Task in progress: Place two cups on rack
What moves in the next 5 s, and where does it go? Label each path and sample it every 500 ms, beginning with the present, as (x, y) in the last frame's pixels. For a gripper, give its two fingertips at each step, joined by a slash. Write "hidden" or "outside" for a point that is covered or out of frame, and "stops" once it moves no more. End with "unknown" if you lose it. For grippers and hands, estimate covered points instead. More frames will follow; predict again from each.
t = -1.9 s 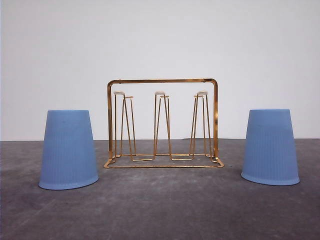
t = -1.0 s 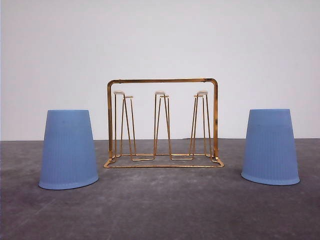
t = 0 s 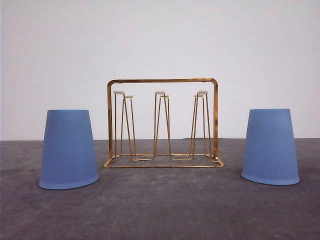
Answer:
blue ribbed cup: (69, 149) (69, 149) (69, 149) (69, 149) (71, 146) (104, 38) (114, 88) (120, 118) stops
blue ribbed cup: (270, 147) (270, 147) (270, 147) (270, 147) (270, 147) (270, 147) (270, 147) (270, 147) (271, 147) (263, 114) (248, 59)
robot's left gripper: outside outside/(17, 61) (32, 82)/(67, 69) (62, 134)/(97, 128) (72, 137)/(92, 134) (100, 35)/(118, 28) (111, 91)/(136, 85) (108, 96)/(136, 90) (55, 41)/(86, 33) (3, 94)/(40, 89) (8, 97)/(45, 92)
robot's right gripper: outside (309, 52)/outside (308, 57)/outside (308, 57)/outside (308, 58)/outside (308, 58)/outside (311, 61)/outside (289, 51)/outside (244, 80)/(276, 90) (243, 134)/(269, 139) (239, 98)/(255, 103)

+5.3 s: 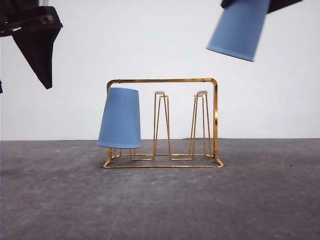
blue ribbed cup: (240, 26) (218, 83) (205, 118) stops
robot's left gripper: (8, 97)/(45, 92) (8, 97)/(45, 92) (9, 97)/(46, 91) (10, 93)/(46, 87) outside/(25, 88) (9, 90)/(10, 90) (9, 88)/(11, 88) outside outside outside outside
robot's right gripper: (219, 13)/(233, 22) (193, 67)/(208, 71) (181, 101)/(207, 107) (210, 44)/(239, 51) (286, 73)/outside (308, 74)/(309, 74) stops

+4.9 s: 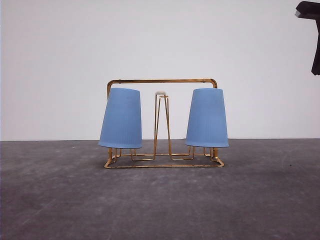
robot's right gripper: (307, 73)/(308, 73) outside outside outside stops

